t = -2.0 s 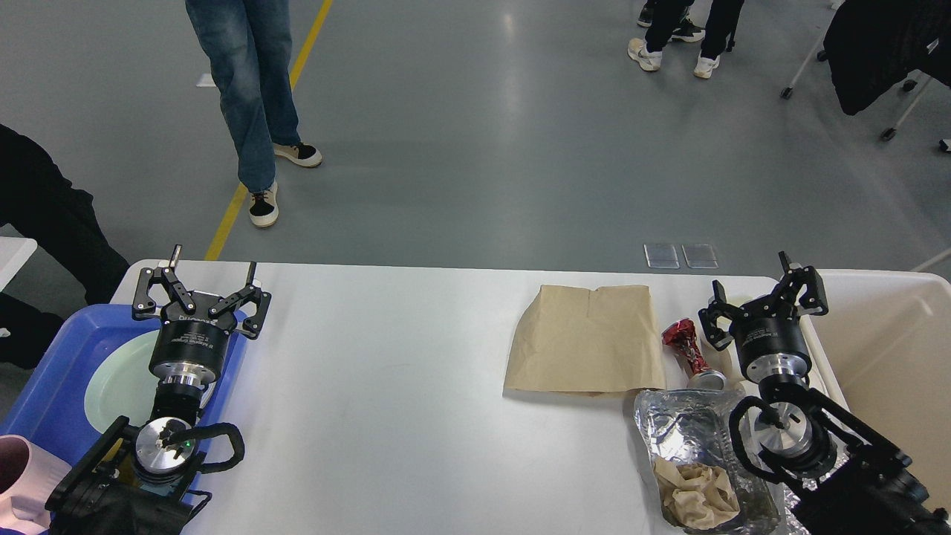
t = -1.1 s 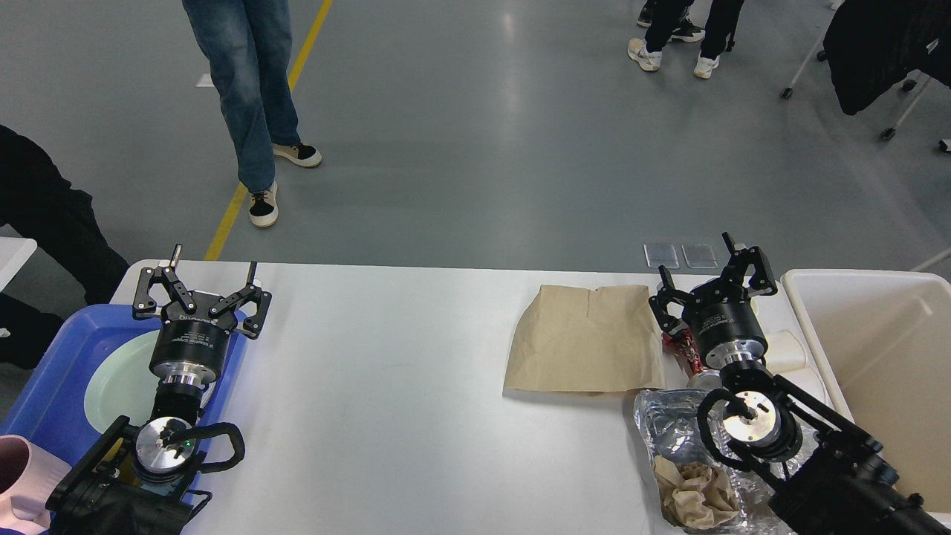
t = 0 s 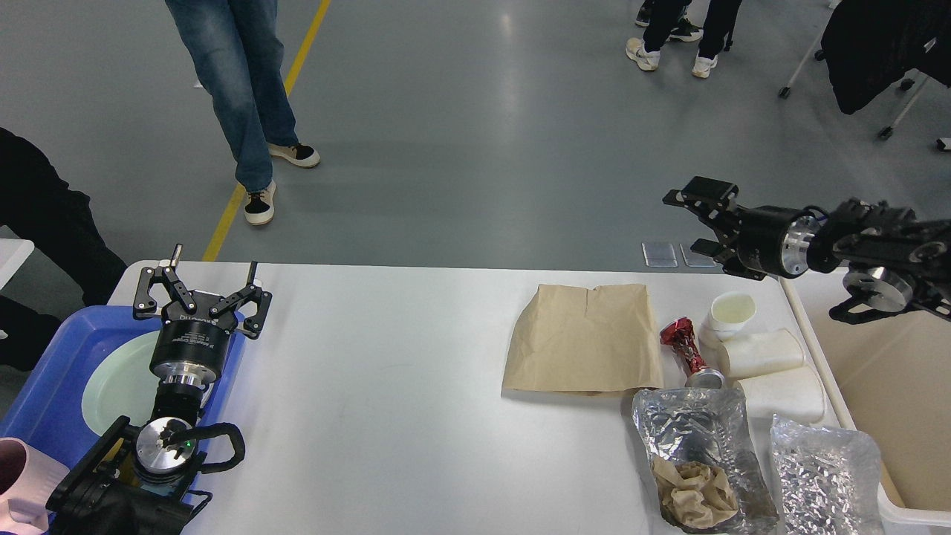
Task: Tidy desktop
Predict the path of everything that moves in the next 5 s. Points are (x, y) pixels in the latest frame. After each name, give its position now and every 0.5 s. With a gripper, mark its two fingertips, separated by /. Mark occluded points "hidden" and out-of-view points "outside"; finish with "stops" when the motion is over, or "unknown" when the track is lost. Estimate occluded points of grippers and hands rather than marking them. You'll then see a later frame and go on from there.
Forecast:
brown paper bag: (584, 340) (584, 340) (584, 340) (584, 340) (584, 340) (584, 340) (584, 340) (578, 346) (578, 348) (568, 334) (571, 302)
robot's right gripper: (648, 203)/(681, 242) (642, 288)/(713, 289) (649, 305)/(735, 303) (659, 327)/(747, 331) (608, 300)/(672, 322) (601, 323)/(655, 340) (602, 338)/(655, 352) (610, 357)/(621, 360) (614, 362)/(614, 362) (602, 347)/(602, 347) (616, 304)/(616, 304)

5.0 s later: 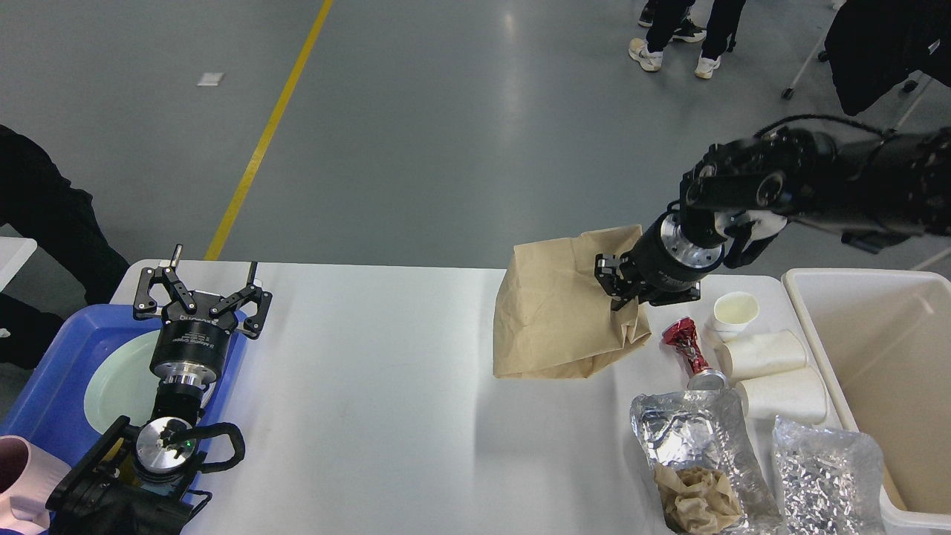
brown paper bag: (569, 305) (606, 266) (738, 238) (921, 255) (923, 320) (913, 380) (907, 425) (909, 473) (912, 483) stops
robot's right gripper: (614, 307)/(614, 307) (640, 259)/(640, 259) (810, 231)/(810, 231) outside outside outside (915, 435)/outside (937, 411)/outside (917, 288)/outside (761, 228)/(847, 243) (695, 337)/(790, 336)

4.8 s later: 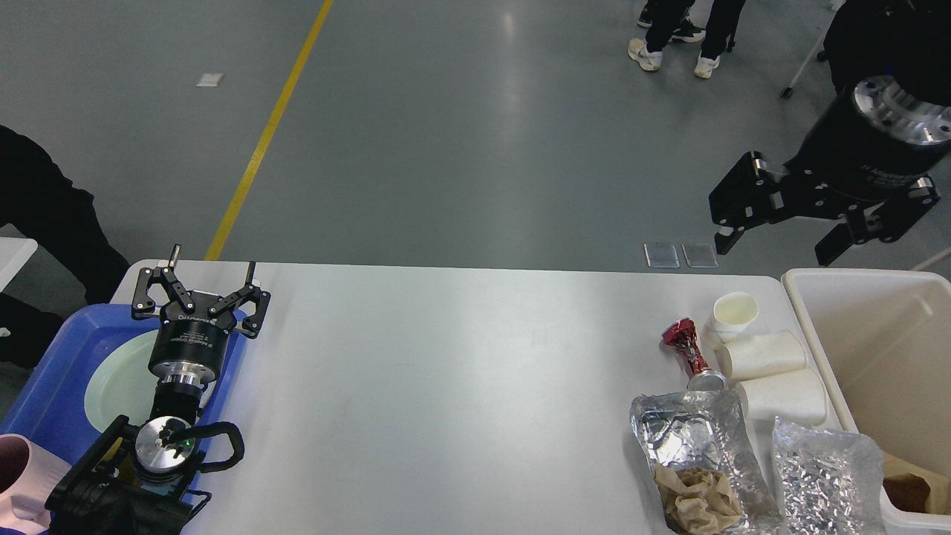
silver foil tray: (703, 464) (703, 464) (703, 464) (703, 464) (704, 464) (704, 464) (697, 468) (712, 466) (774, 416) (838, 364) (873, 359)
crumpled brown paper: (698, 498) (698, 498) (698, 498) (698, 498) (698, 498) (698, 498) (691, 504) (724, 492) (805, 434) (872, 375) (900, 371)
robot's right gripper: (698, 305)/(793, 308) (707, 338)/(801, 334) (707, 393)/(788, 395) (654, 436)/(719, 435) (619, 455)/(677, 456) (636, 458)/(648, 458) (637, 468)/(637, 468) (632, 462)/(632, 462) (679, 406)/(679, 406) (735, 330)/(735, 330) (760, 285)/(760, 285)

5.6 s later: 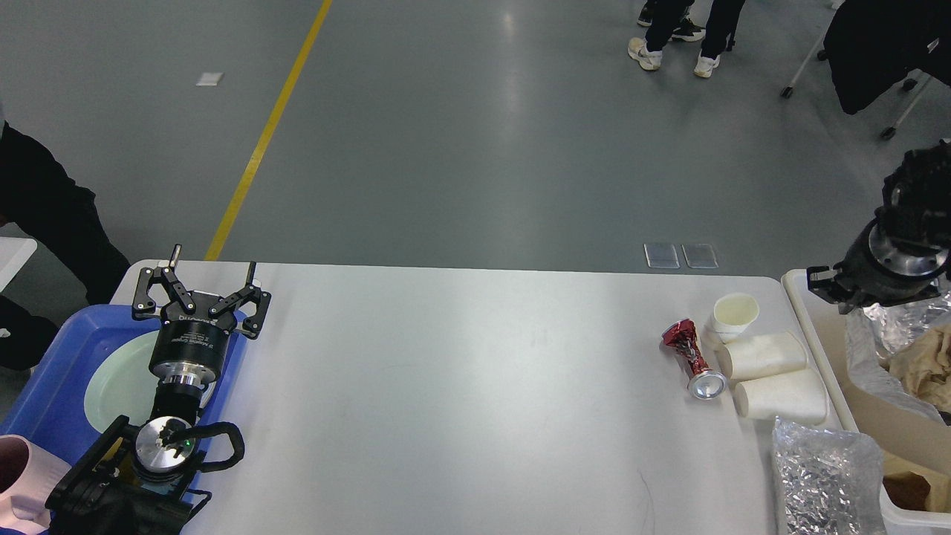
silver foil tray: (914, 354) (930, 377) (926, 396) hidden (877, 369) (863, 363) (850, 357) stops
robot's right gripper: (847, 312)/(847, 312) (896, 343)/(896, 343) (903, 384)/(903, 384) (839, 361)/(905, 377) (861, 326)/(930, 344) (817, 281)/(878, 312) (695, 278)/(765, 305) (754, 328)/(845, 330) (777, 390)/(848, 390) (768, 464)/(834, 474) (746, 487)/(800, 492)

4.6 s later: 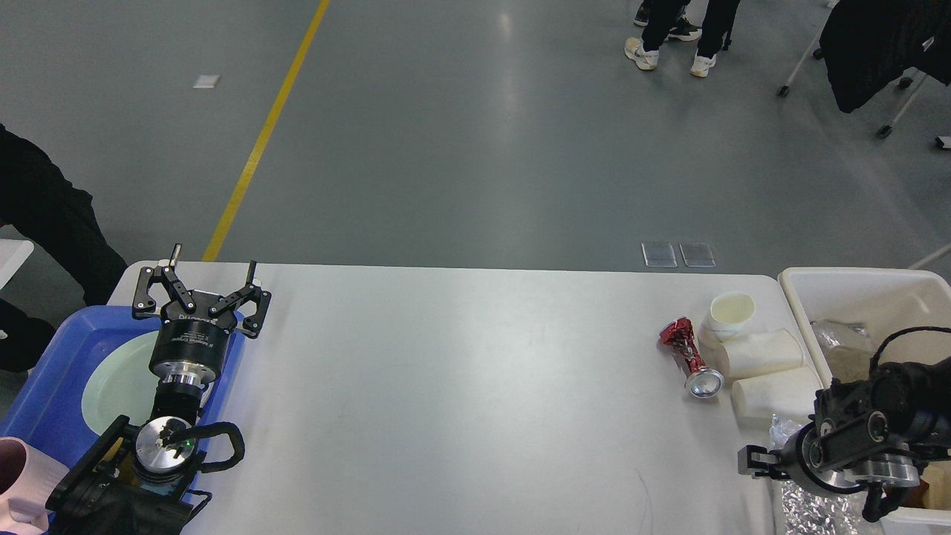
crinkled silver foil sheet: (826, 480) (826, 480) (836, 483) (862, 485) (891, 428) (890, 385) (910, 362) (921, 362) (915, 388) (921, 408) (916, 423)
robot's right gripper: (754, 470)/(818, 479) (755, 493)/(793, 497) (792, 497)/(792, 497) (807, 493)/(807, 493) (822, 410)/(822, 410) (830, 345)/(830, 345) (872, 321)/(872, 321) (892, 330)/(892, 330) (898, 351)/(898, 351) (910, 380)/(910, 380) (903, 355)/outside

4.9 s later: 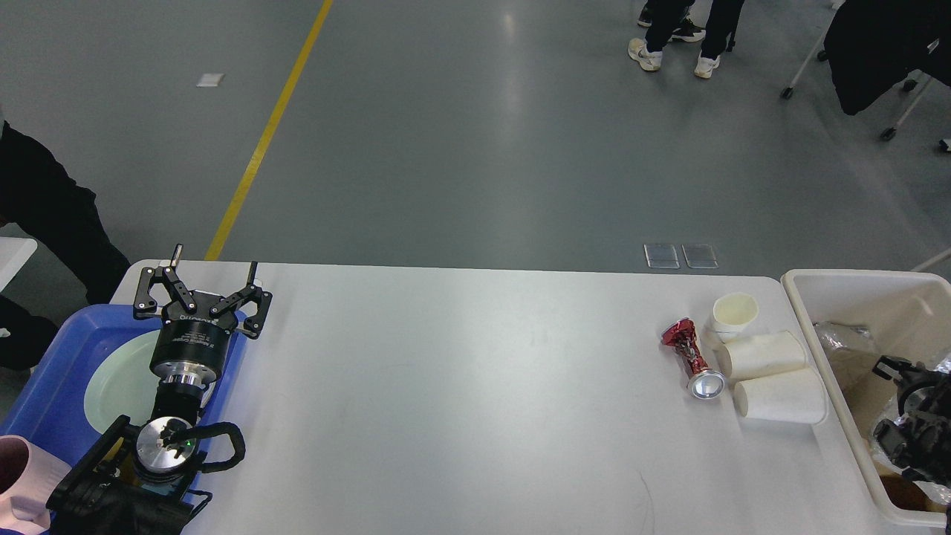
crinkled silver foil sheet: (921, 422) (892, 428) (871, 421) stops
robot's right gripper: (901, 355)/outside (904, 332)/outside (830, 282)/(900, 308) (733, 278)/(819, 288) (722, 314)/(817, 320) (731, 308)/(820, 319) (772, 310)/(839, 350) (769, 355)/(811, 412) (770, 370)/(802, 427) (774, 377)/(801, 434) (780, 385)/(801, 443)

